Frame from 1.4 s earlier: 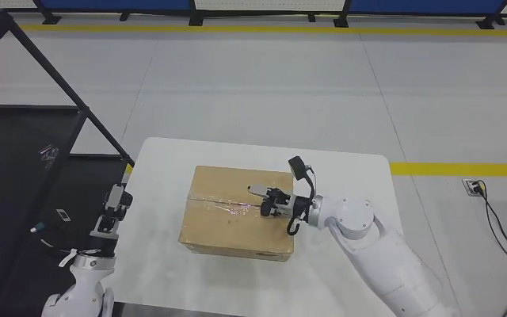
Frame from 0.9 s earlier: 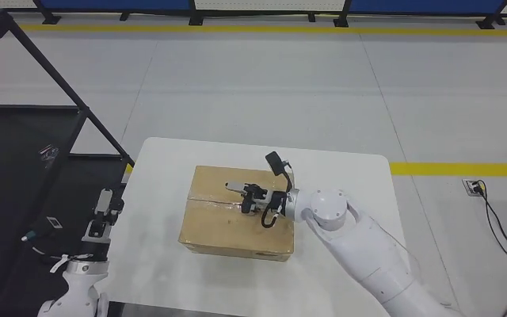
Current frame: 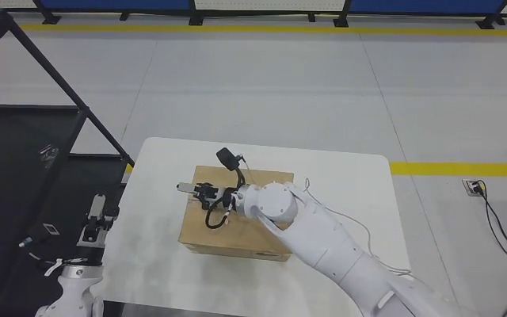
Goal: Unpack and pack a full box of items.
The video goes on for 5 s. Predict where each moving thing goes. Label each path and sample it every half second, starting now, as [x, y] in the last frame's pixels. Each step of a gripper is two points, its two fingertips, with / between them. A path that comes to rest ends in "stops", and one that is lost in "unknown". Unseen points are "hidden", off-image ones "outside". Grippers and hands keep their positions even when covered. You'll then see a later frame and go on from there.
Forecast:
robot's left gripper: [108, 205]/[99, 196] [110, 207]/[102, 198] [115, 207]/[108, 197] [126, 204]/[123, 195] [132, 203]/[131, 193] [134, 201]/[133, 191] [136, 201]/[137, 191] [138, 200]/[139, 190] [140, 200]/[143, 190] stops
robot's right gripper: [178, 185]/[206, 199] [168, 186]/[195, 200] [178, 184]/[206, 198] [227, 179]/[245, 192] [278, 189]/[291, 201] [294, 189]/[311, 208] [285, 194]/[300, 206] [284, 205]/[308, 219] [301, 188]/[306, 199] [280, 193]/[296, 210] [280, 194]/[296, 212]

